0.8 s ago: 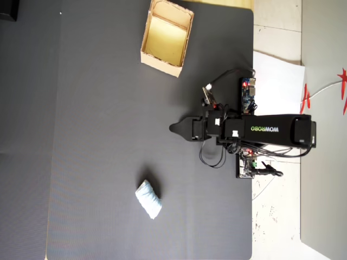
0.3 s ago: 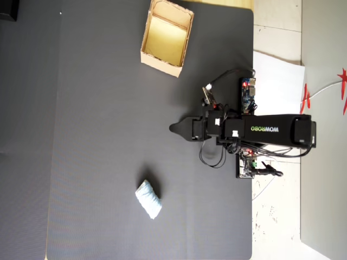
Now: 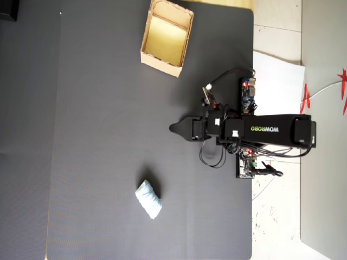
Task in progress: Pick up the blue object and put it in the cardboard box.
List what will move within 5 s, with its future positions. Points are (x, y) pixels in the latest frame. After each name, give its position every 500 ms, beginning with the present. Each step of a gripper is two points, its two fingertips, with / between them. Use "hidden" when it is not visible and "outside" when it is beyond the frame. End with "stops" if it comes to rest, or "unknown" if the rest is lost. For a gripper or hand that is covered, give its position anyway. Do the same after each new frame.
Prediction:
black robot gripper: (170, 128)/(172, 128) (170, 128)/(172, 128) (170, 128)/(172, 128) (170, 128)/(172, 128) (169, 129)/(172, 130) (171, 143)/(173, 142) (177, 171)/(178, 168) (178, 191)/(182, 179) (162, 202)/(170, 187) (147, 206)/(160, 193) (139, 207)/(155, 196)

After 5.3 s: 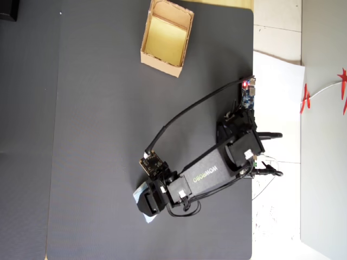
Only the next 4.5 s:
light blue spool of yarn: (146, 202) (150, 197) (152, 158) (158, 106) (175, 52) (161, 37) (162, 31) (163, 28) stops
black robot gripper: (138, 206)/(153, 197) (142, 201)/(156, 193) (145, 157)/(156, 157) (154, 98)/(162, 107) (176, 40)/(176, 56) (172, 17)/(173, 44) (165, 45)/(167, 63) (162, 78)/(165, 87) (166, 117)/(169, 120) (169, 126)/(172, 127)

